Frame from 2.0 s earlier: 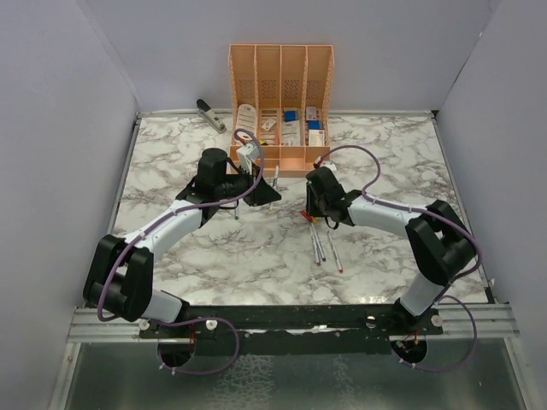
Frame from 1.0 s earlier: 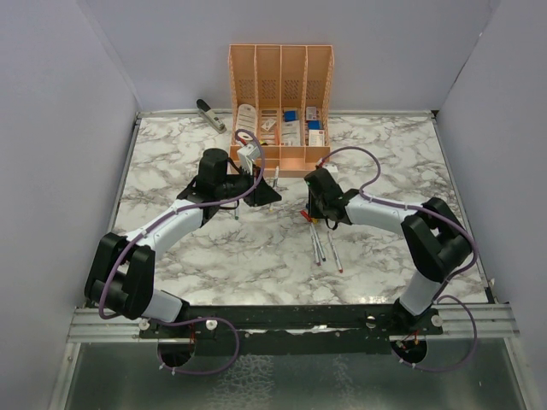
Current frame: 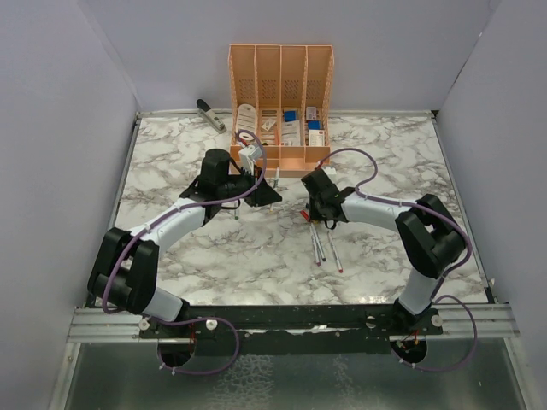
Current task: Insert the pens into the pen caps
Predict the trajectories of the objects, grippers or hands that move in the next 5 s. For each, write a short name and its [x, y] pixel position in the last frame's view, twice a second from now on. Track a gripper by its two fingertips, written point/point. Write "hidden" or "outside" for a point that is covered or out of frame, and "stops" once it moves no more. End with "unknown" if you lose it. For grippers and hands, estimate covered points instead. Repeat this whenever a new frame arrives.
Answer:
white pen with yellow end: [274, 189] [275, 189] [275, 189] [275, 189] [280, 188] [297, 187] [299, 186] stops
yellow pen cap: [315, 220] hidden [313, 221] hidden [320, 154] [315, 144] [311, 147] [309, 148] stops
robot's left gripper: [281, 197]/[282, 197] [281, 197]/[282, 197] [281, 197]/[282, 197] [281, 196]/[282, 196] [288, 194]/[288, 195] [303, 198]/[304, 198] [305, 195]/[305, 195] stops
robot's right gripper: [312, 216]/[319, 216] [310, 219]/[316, 218] [311, 217]/[314, 217] [308, 191]/[311, 191] [319, 154]/[321, 154] [313, 144]/[315, 144] [309, 147]/[311, 147] [308, 148]/[310, 148] stops

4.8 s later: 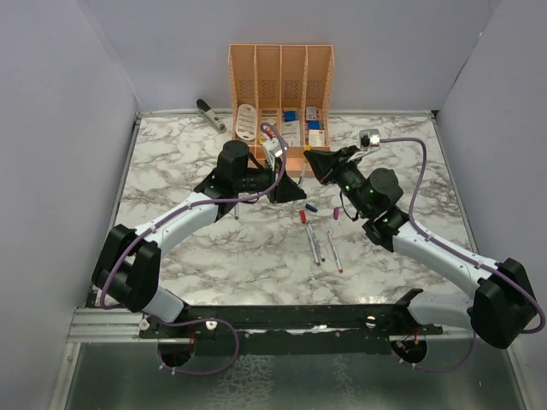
white pen with yellow end: [301, 184] [300, 184] [300, 183] [300, 183] [298, 183] [293, 181] [279, 157] [267, 159] [252, 189] [252, 198] [253, 201]
yellow pen cap: [307, 150] [307, 151] [307, 154] [306, 156] [304, 158] [298, 158] [279, 133] [266, 136] [255, 170] hidden hidden
robot's left gripper: [306, 194]/[306, 194] [306, 193]/[306, 194] [306, 192]/[306, 193] [306, 190]/[306, 191] [305, 189]/[306, 190] [298, 186]/[299, 187] [284, 163]/[285, 163] [277, 161]/[277, 161] [256, 197]/[257, 197] [254, 204]/[256, 204] [253, 204]/[258, 204]
robot's right gripper: [306, 151]/[308, 150] [306, 152]/[308, 152] [307, 152]/[308, 152] [307, 157]/[309, 157] [304, 160]/[306, 159] [297, 161]/[298, 160] [287, 178]/[288, 177] [287, 191]/[288, 190] [303, 167]/[306, 167] [308, 168]/[311, 167] [308, 171]/[311, 170]

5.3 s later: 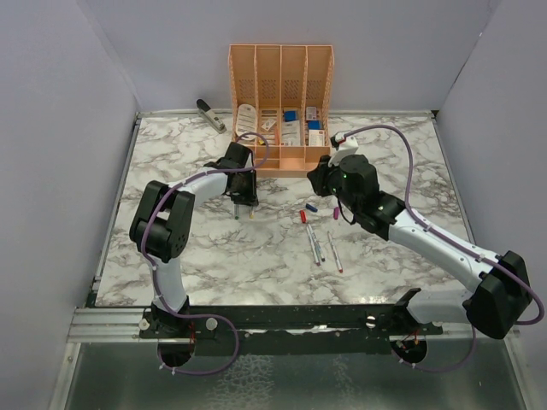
white pen with blue end: [317, 243] [317, 243] [317, 243] [317, 243] [317, 243] [317, 243] [317, 242] [319, 241] [311, 216] [304, 183] [299, 173]
robot's left gripper: [252, 204]/[257, 203] [253, 180]/[259, 180] [269, 194]/[275, 195] [274, 194]/[279, 195] [274, 193]/[280, 194] [274, 193]/[279, 194] [274, 193]/[279, 195] [274, 193]/[279, 195] [273, 193]/[278, 194] [286, 193]/[291, 197] [295, 187]/[300, 195]
robot's right gripper: [309, 173]/[312, 173] [315, 177]/[322, 176] [325, 209]/[328, 208] [322, 235]/[327, 234] [316, 241]/[323, 239] [315, 241]/[322, 240] [314, 239]/[320, 237] [316, 236]/[317, 236] [306, 209]/[308, 209] [309, 173]/[311, 173] [300, 167]/[301, 166]

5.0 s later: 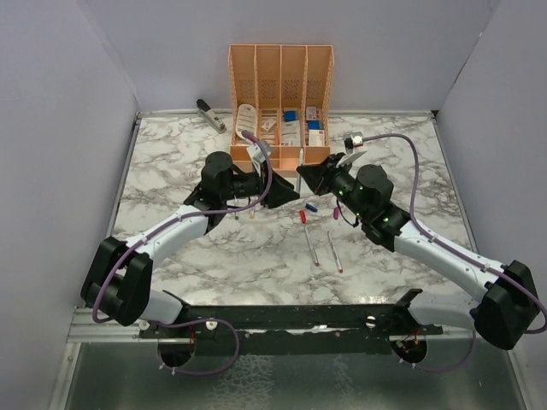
white pen with blue end: [299, 173] [293, 177] [290, 178] [291, 177] [288, 180] [280, 188] [278, 193] stops
robot's left gripper: [295, 187]/[300, 194] [297, 187]/[299, 190] [298, 184]/[302, 191] [298, 184]/[299, 186] [296, 187]/[298, 188] [285, 197]/[287, 198] [283, 202]/[285, 203] stops
robot's right gripper: [300, 167]/[301, 166] [291, 171]/[293, 171] [289, 172]/[290, 171] [289, 171]/[290, 170] [305, 161]/[312, 159] [323, 173]/[330, 173] [317, 205]/[322, 204] [309, 207]/[317, 204] [312, 204]/[324, 199] [309, 205]/[319, 200] [307, 209]/[316, 204]

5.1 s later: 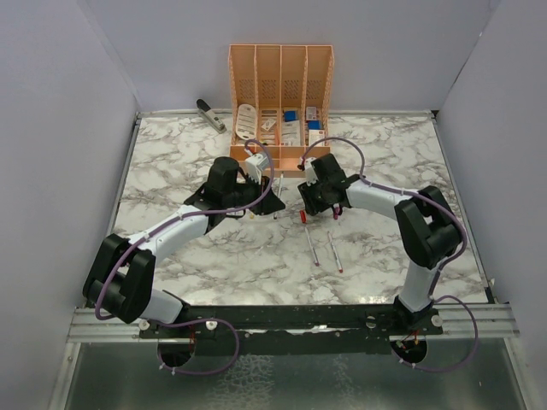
white pen with blue end: [279, 196] [277, 194] [276, 192] [275, 191] [279, 191] [291, 188] [296, 187] [301, 187] stops
blue pen cap: hidden hidden hidden hidden hidden [313, 143] [311, 145] [310, 146] [309, 147] [307, 149] [306, 152]
robot's left gripper: [284, 204]/[285, 205] [282, 202]/[284, 203] [282, 199]/[283, 200] [281, 199]/[282, 200] [283, 199]/[284, 200] [298, 197]/[299, 199] [308, 195]/[309, 197] stops
robot's right gripper: [307, 211]/[316, 206] [306, 208]/[313, 204] [308, 207]/[313, 205] [310, 206]/[311, 205] [308, 172]/[309, 171] [313, 142]/[314, 142] [313, 142]/[314, 142] [311, 143]/[312, 143] [311, 144]/[312, 143] [308, 146]/[309, 146] [307, 150]/[308, 149]

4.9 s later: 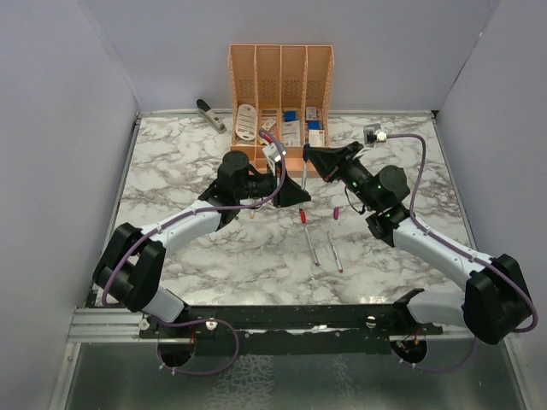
white pen with blue end: [303, 186] [303, 186] [303, 186] [303, 184] [299, 179] [293, 179] [287, 180] [277, 179] [269, 183] [268, 194] [270, 200]
blue pen cap: [306, 151] [305, 154] [305, 159] [305, 161] [300, 155] [294, 155] [288, 157] [278, 157] [272, 163] [271, 175] [275, 184]
robot's left gripper: [310, 195]/[311, 196] [310, 195]/[311, 197] [310, 194]/[311, 196] [310, 190]/[311, 191] [307, 183]/[309, 184] [299, 178]/[300, 179] [293, 178]/[295, 179] [280, 179]/[282, 179] [271, 200]/[273, 200] [270, 204]/[273, 204] [268, 205]/[273, 205]
robot's right gripper: [307, 148]/[308, 148] [306, 151]/[307, 151] [307, 155]/[308, 155] [305, 159]/[306, 159] [301, 155]/[302, 154] [296, 152]/[297, 152] [287, 153]/[288, 152] [279, 168]/[289, 163] [300, 144]/[315, 140] [305, 155]/[320, 151] [309, 168]/[325, 164]

